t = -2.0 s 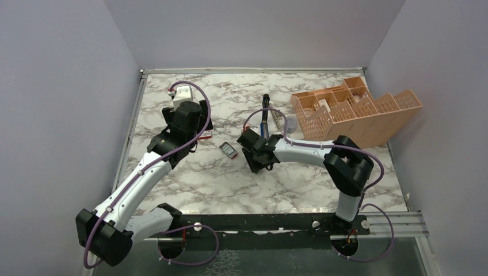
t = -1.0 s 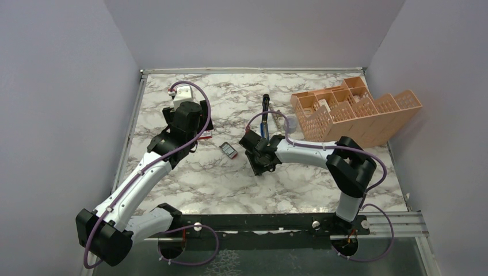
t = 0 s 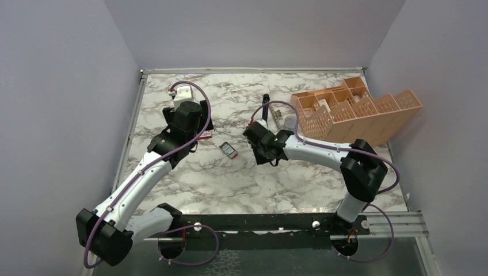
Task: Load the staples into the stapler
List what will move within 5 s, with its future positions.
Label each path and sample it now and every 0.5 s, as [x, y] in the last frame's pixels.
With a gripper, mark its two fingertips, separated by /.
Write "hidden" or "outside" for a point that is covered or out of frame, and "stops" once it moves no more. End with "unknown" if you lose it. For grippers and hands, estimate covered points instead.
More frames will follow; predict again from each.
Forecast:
robot's right gripper: [259, 160]/[261, 159] [261, 137]/[263, 136] stops

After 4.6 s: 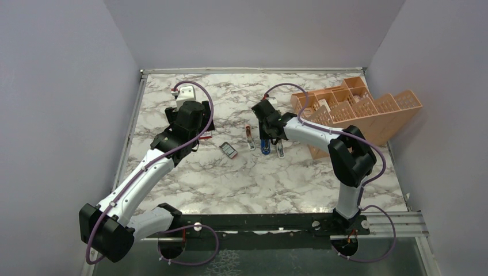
robot's right gripper: [263, 135]/[266, 135] [264, 135]/[266, 135] [264, 135]/[266, 135] [264, 134]/[266, 134] [264, 134]/[266, 134] [264, 134]/[266, 134] [264, 135]/[266, 135] [264, 135]/[267, 135] [262, 133]/[266, 133] [235, 145]/[241, 141] [228, 150]/[233, 146]

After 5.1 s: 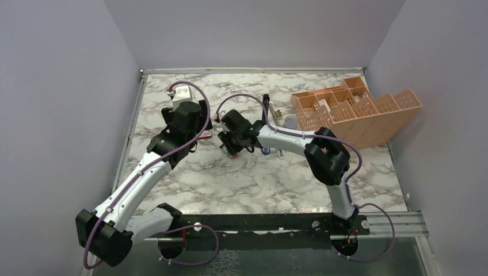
robot's right gripper: [228, 152]/[234, 147] [227, 152]/[231, 149] [227, 153]/[231, 149] [227, 153]/[230, 150] [228, 151]/[231, 148] [226, 147]/[230, 144] [246, 162]/[250, 159] [252, 172]/[257, 168] [251, 167]/[258, 162] [254, 170]/[262, 166] [257, 173]/[264, 170]

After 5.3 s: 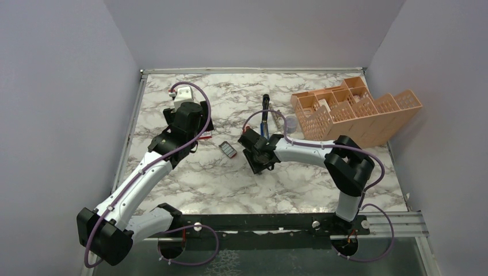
robot's right gripper: [255, 171]/[260, 168] [256, 170]/[258, 169] [262, 159]/[264, 158] [281, 145]/[283, 145] stops

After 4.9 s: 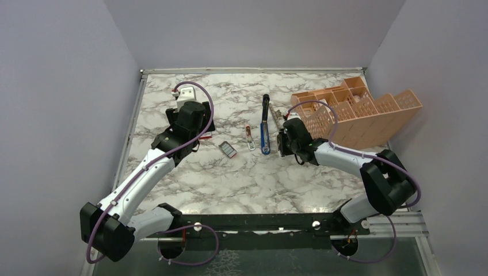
robot's left gripper: [184, 123]/[207, 119] [184, 123]/[207, 119] [184, 123]/[207, 119] [184, 123]/[207, 119] [184, 123]/[207, 119] [185, 123]/[207, 119] [185, 123]/[207, 119] [185, 123]/[207, 119] [185, 123]/[207, 119] [186, 123]/[209, 119] [197, 132]/[218, 128]
robot's right gripper: [280, 147]/[283, 146] [279, 146]/[281, 146] [279, 145]/[281, 144] [278, 143]/[281, 142] [278, 143]/[281, 142] [279, 145]/[281, 144] [279, 146]/[282, 146] [279, 147]/[282, 147] [280, 151]/[284, 150] [273, 132]/[285, 131] [273, 136]/[283, 134]

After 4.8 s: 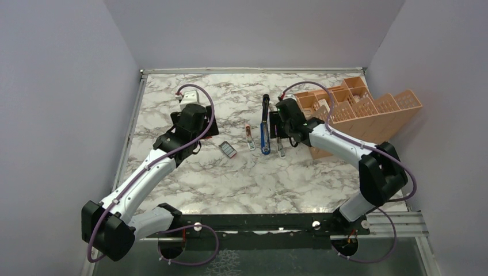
small white stapler: [280, 147] [280, 147] [281, 147] [284, 159] [285, 159] [287, 162] [288, 163] [289, 164] [289, 165] hidden hidden
robot's left gripper: [191, 127]/[213, 124] [213, 138]/[229, 135] [240, 150]/[252, 147] [262, 163]/[267, 162] [278, 166]/[280, 166] [281, 167]/[283, 167] [285, 169]/[285, 169] [285, 168]/[285, 168] [285, 169]/[285, 169] [284, 168]/[284, 168] [278, 168]/[278, 168]
robot's right gripper: [272, 132]/[285, 131] [276, 137]/[281, 136] [277, 137]/[282, 136] [281, 147]/[286, 146] [282, 149]/[286, 148] [283, 152]/[287, 152] [284, 153]/[288, 153] [287, 159]/[291, 158] [287, 166]/[291, 166] [286, 174]/[290, 173] [287, 173]/[291, 173]

